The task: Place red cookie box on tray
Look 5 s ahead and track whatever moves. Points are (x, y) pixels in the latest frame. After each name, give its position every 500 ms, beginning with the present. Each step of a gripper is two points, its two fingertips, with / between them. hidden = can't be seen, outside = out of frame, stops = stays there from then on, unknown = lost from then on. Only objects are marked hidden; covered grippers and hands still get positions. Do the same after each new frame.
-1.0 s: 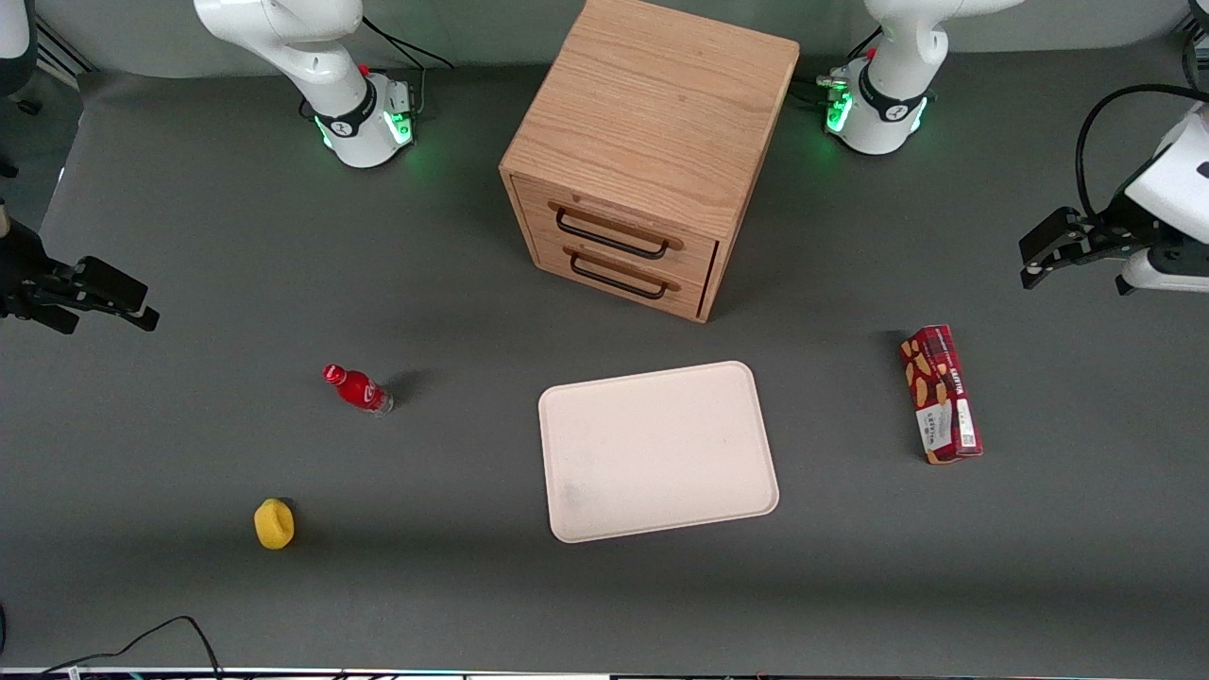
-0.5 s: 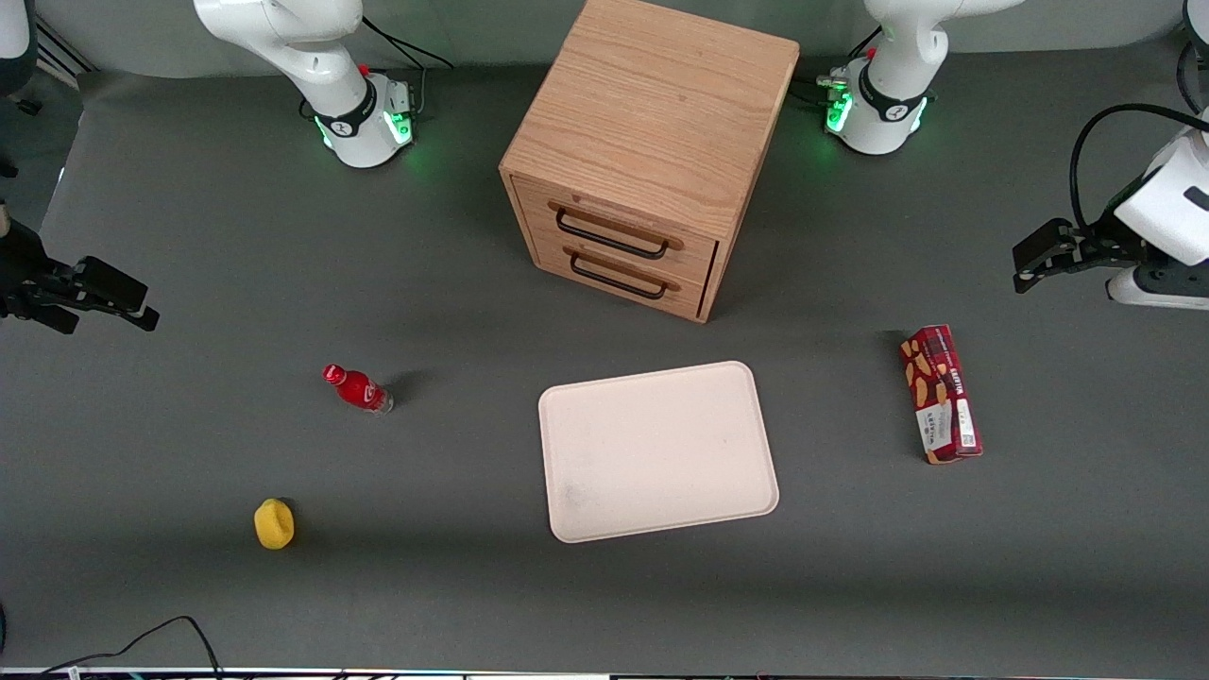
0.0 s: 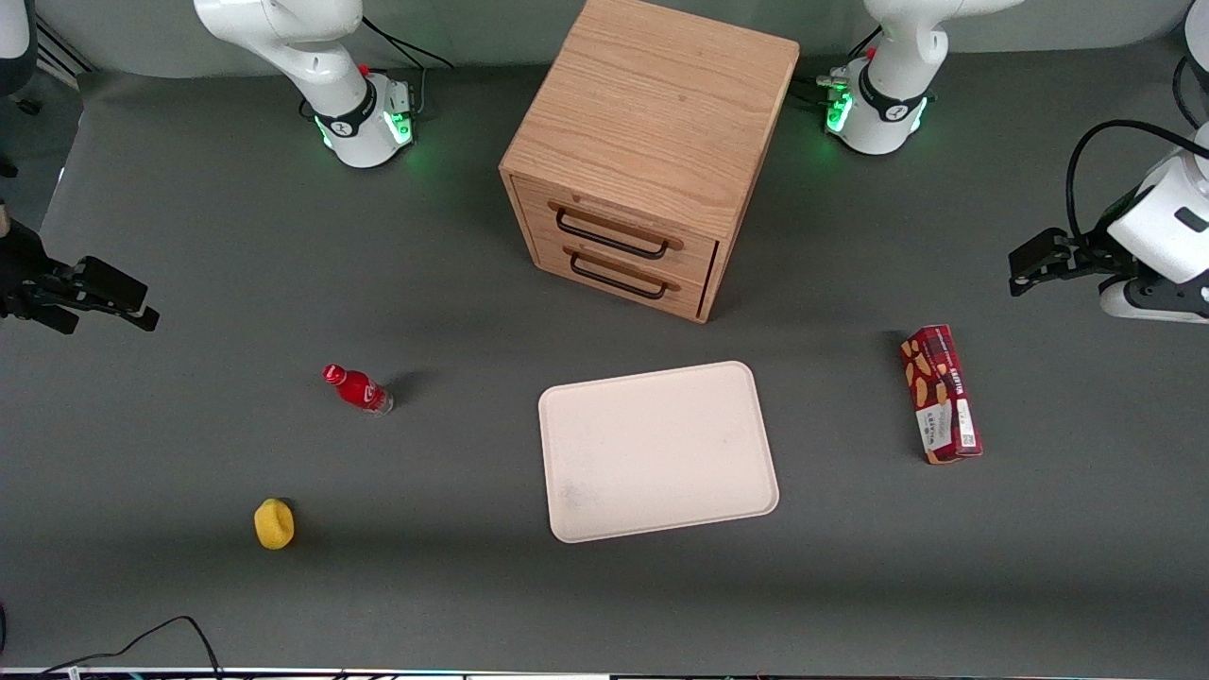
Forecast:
red cookie box: (941, 393) (941, 393) (941, 393) (941, 393) (940, 393) (934, 397) (864, 410) (769, 417) (742, 424) stops
gripper: (1016, 290)/(1099, 295) (1010, 294)/(1091, 300) (990, 328)/(1060, 331) (945, 380)/(1003, 381) (932, 400)/(980, 399) (942, 400)/(951, 400) (882, 429)/(887, 429) (756, 424)/(760, 423) (746, 436)/(750, 436) (736, 440)/(756, 437) (811, 430)/(871, 419)

